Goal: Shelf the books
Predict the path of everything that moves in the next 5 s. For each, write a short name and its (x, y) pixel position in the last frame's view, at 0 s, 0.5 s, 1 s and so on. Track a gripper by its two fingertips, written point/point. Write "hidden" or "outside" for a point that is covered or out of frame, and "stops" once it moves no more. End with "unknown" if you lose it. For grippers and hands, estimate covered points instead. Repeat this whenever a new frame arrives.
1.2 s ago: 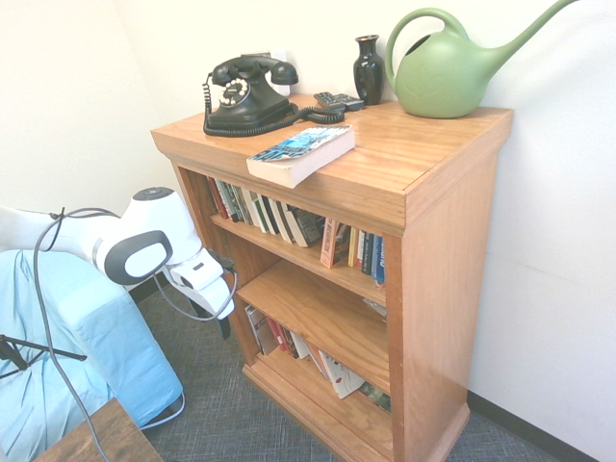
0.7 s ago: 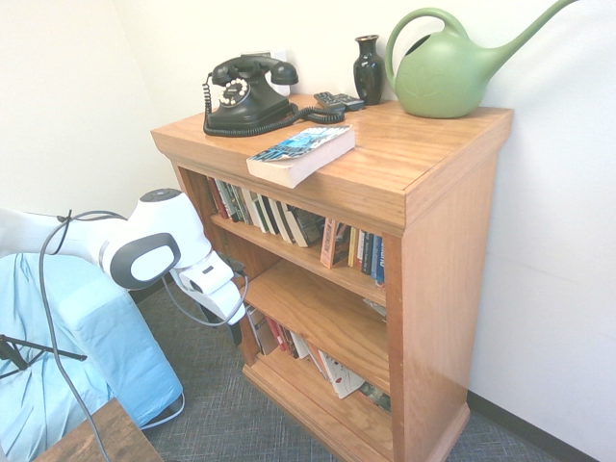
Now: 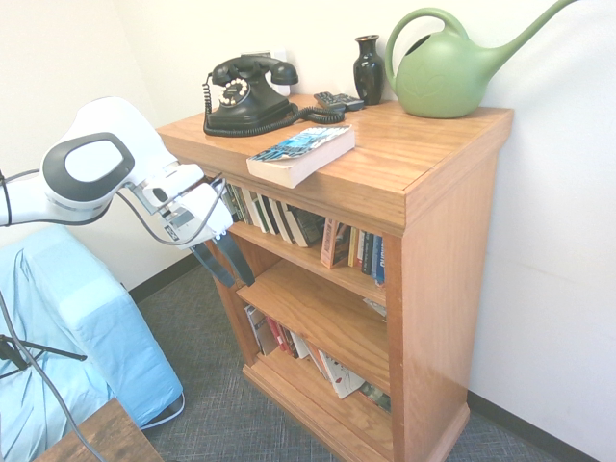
blue paperback book: (301, 154) (301, 154) (301, 154) (301, 154) (301, 154) (301, 154) (302, 155) (302, 155) (300, 153) (274, 144) (235, 180)
gripper: (249, 278)/(232, 281) (243, 208)/(232, 233) (251, 158)/(248, 199) (267, 154)/(265, 197) (283, 151)/(283, 193) (285, 146)/(285, 187) (289, 149)/(289, 190) (290, 157)/(290, 188) (290, 166)/(290, 178) (273, 167)/(273, 175) (205, 201)/(204, 205)

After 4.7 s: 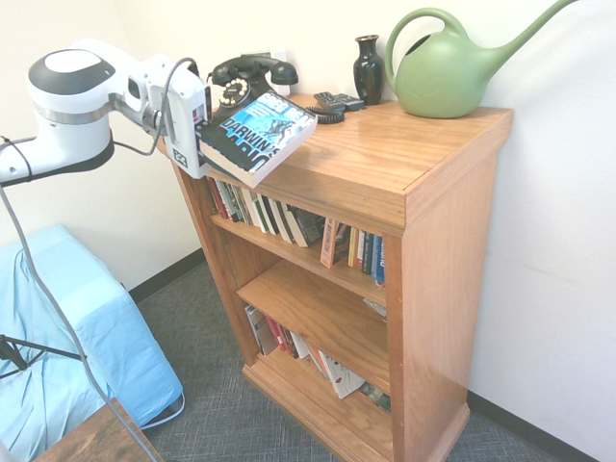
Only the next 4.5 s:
blue paperback book: (258, 139) (220, 208) (236, 246) (262, 252) (287, 251) (294, 245) (300, 239) (303, 235) stops
gripper: (247, 166)/(247, 173) (201, 243)/(199, 244) (230, 300)/(225, 298) (258, 289)/(252, 288) (277, 287)/(272, 285) (291, 272)/(286, 270) (297, 271)/(292, 270) (301, 265)/(296, 265) (304, 260)/(299, 260) (308, 258)/(298, 257)

